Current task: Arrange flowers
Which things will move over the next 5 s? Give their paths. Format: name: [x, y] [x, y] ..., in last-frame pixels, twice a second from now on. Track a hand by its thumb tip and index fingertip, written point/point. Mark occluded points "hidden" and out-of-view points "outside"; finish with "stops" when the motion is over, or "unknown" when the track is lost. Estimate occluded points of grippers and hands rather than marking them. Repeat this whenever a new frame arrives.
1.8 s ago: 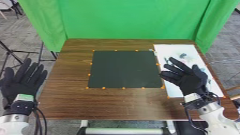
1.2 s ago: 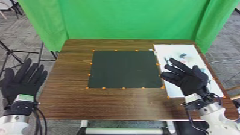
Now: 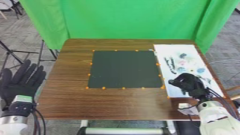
single dark green stem: [181, 86] [181, 86] [181, 86] [181, 86] [181, 87] [180, 87] hidden hidden hidden hidden [105, 80]
left hand: [6, 69]/[28, 60] [6, 69]/[28, 61] [7, 70]/[29, 62] [7, 70]/[29, 62] [8, 71]/[30, 62] [9, 71]/[30, 63] [12, 71]/[33, 63] [17, 70]/[37, 63] [23, 70]/[43, 63] [29, 68]/[49, 62] [29, 67]/[49, 61]
right hand: [169, 82]/[177, 79] [172, 87]/[187, 71] [176, 89]/[188, 75] [178, 90]/[185, 77] [178, 89]/[181, 78] [177, 90]/[179, 81] [161, 78]/[165, 68] [132, 77]/[133, 67] [111, 78]/[111, 68] [106, 80]/[106, 71] [113, 79]/[115, 69]

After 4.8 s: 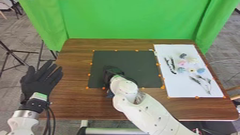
branched green sprig with buds: [202, 83] hidden hidden hidden hidden [205, 85] [205, 85] [209, 86] [201, 72] [148, 65] [125, 74]
left hand: [32, 67]/[51, 61] [26, 68]/[46, 62] [20, 70]/[41, 63] [15, 72]/[36, 65] [13, 73]/[35, 65] [11, 73]/[33, 66] [13, 74]/[34, 66] [13, 74]/[34, 67] [14, 73]/[35, 66] [11, 70]/[33, 63] [13, 65]/[34, 58]
right hand: [105, 81]/[105, 71] [125, 75]/[131, 65] [146, 69]/[156, 59] [167, 63]/[181, 54] [184, 77]/[197, 67] [202, 91]/[214, 81] [206, 87]/[218, 78] [210, 91]/[219, 81] [201, 78]/[209, 72] [150, 70]/[156, 64] [126, 74]/[130, 65]

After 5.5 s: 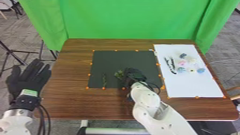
forked dark green stem: [171, 65] [171, 65] [171, 65] [171, 65] [171, 65] [171, 65] [173, 65] [173, 66] [162, 60] [150, 71] [144, 76]
left hand: [16, 66]/[37, 59] [22, 65]/[42, 60] [23, 68]/[42, 62] [20, 69]/[40, 63] [18, 70]/[37, 64] [16, 70]/[36, 64] [15, 71]/[36, 65] [13, 72]/[34, 66] [14, 72]/[35, 65] [16, 71]/[36, 64] [18, 70]/[38, 64]
right hand: [125, 81]/[126, 71] [122, 82]/[124, 72] [123, 71]/[131, 61] [140, 67]/[149, 56] [161, 65]/[170, 55] [166, 67]/[172, 57] [169, 65]/[171, 58] [168, 67]/[172, 60] [159, 62]/[162, 56] [148, 73]/[151, 66] [143, 78]/[146, 69]

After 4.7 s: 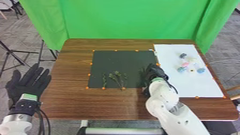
forked dark green stem: [145, 76] [144, 77] [143, 77] [140, 78] stops
round pale teal flower: [181, 69] [181, 69] [181, 69] [181, 69] hidden hidden hidden hidden hidden hidden [95, 76]
left hand: [17, 70]/[37, 64] [19, 70]/[39, 64] [19, 71]/[39, 65] [19, 71]/[38, 66] [15, 73]/[36, 66] [16, 73]/[36, 67] [16, 74]/[36, 67] [18, 73]/[37, 67] [24, 70]/[43, 64] [31, 66]/[50, 61] [35, 64]/[53, 60]
right hand: [144, 77]/[147, 69] [143, 78]/[145, 69] [142, 78]/[145, 69] [138, 79]/[148, 69] [173, 65]/[182, 56] [175, 68]/[182, 61] [178, 72]/[182, 65] [174, 75]/[176, 69] [144, 75]/[145, 68] [114, 76]/[114, 68] [96, 75]/[97, 67]

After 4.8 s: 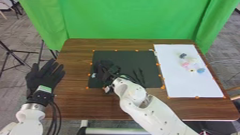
round pale teal flower: [95, 75] [96, 77] [96, 80] [97, 82] stops
white daisy flower: [192, 70] [192, 70] [192, 70] [192, 70] hidden hidden hidden hidden [153, 54] [113, 61] [104, 64]
left hand: [36, 64]/[53, 59] [35, 65]/[53, 60] [34, 66]/[52, 62] [34, 67]/[51, 63] [28, 70]/[46, 64] [21, 72]/[40, 66] [19, 74]/[37, 68] [19, 75]/[38, 69] [20, 74]/[39, 69] [28, 70]/[46, 65] [29, 69]/[47, 64]
right hand: [96, 76]/[95, 68] [96, 73]/[99, 66] [97, 70]/[102, 63] [97, 66]/[105, 61] [139, 69]/[145, 62] [180, 72]/[185, 64] [188, 76]/[192, 67] [188, 76]/[191, 69] [154, 57]/[156, 51] [115, 63]/[115, 56] [106, 64]/[107, 56]

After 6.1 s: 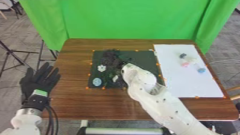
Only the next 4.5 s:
light blue flower: [201, 70] hidden hidden hidden hidden hidden [161, 54] [119, 60] [117, 66] [116, 69]
left hand: [30, 68]/[48, 63] [21, 71]/[40, 65] [19, 73]/[38, 67] [20, 74]/[39, 68] [20, 75]/[39, 68] [20, 75]/[39, 69] [26, 75]/[45, 69] [30, 70]/[48, 65] stops
right hand: [103, 63]/[106, 53] [159, 61]/[165, 54] [190, 69]/[198, 62] [195, 70]/[202, 64] [195, 73]/[201, 67] [195, 76]/[200, 70] [160, 57]/[164, 51] [120, 62]/[121, 54] [117, 68]/[119, 61] [117, 69]/[117, 60]

